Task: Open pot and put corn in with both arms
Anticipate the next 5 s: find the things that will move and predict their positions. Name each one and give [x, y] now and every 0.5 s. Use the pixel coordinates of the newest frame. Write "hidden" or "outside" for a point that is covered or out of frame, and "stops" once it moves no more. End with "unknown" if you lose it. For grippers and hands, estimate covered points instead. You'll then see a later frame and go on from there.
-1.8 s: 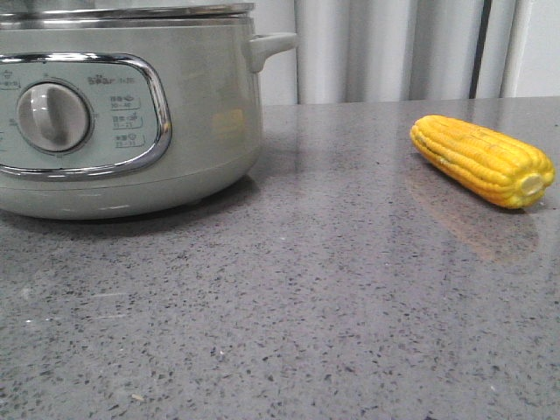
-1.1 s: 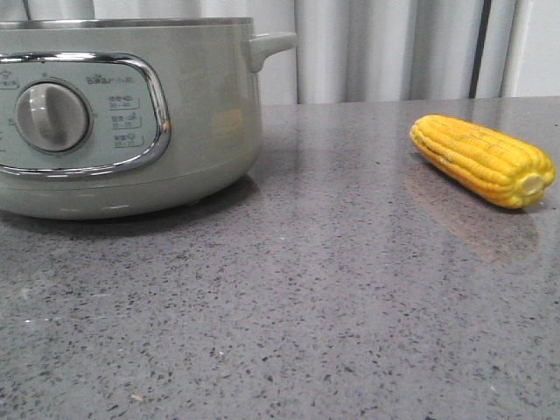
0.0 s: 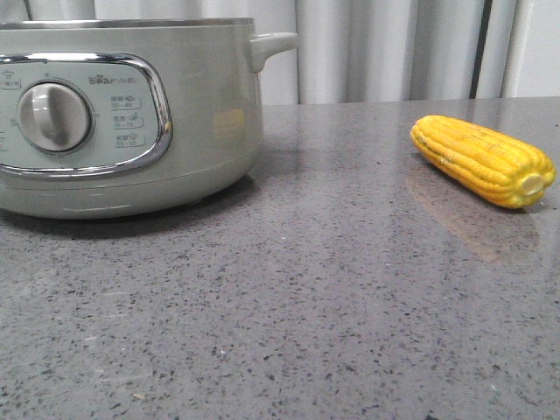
yellow corn cob: [482, 161] [482, 161] [482, 161] [482, 161] [482, 161] hidden hidden hidden hidden [70, 37] hidden

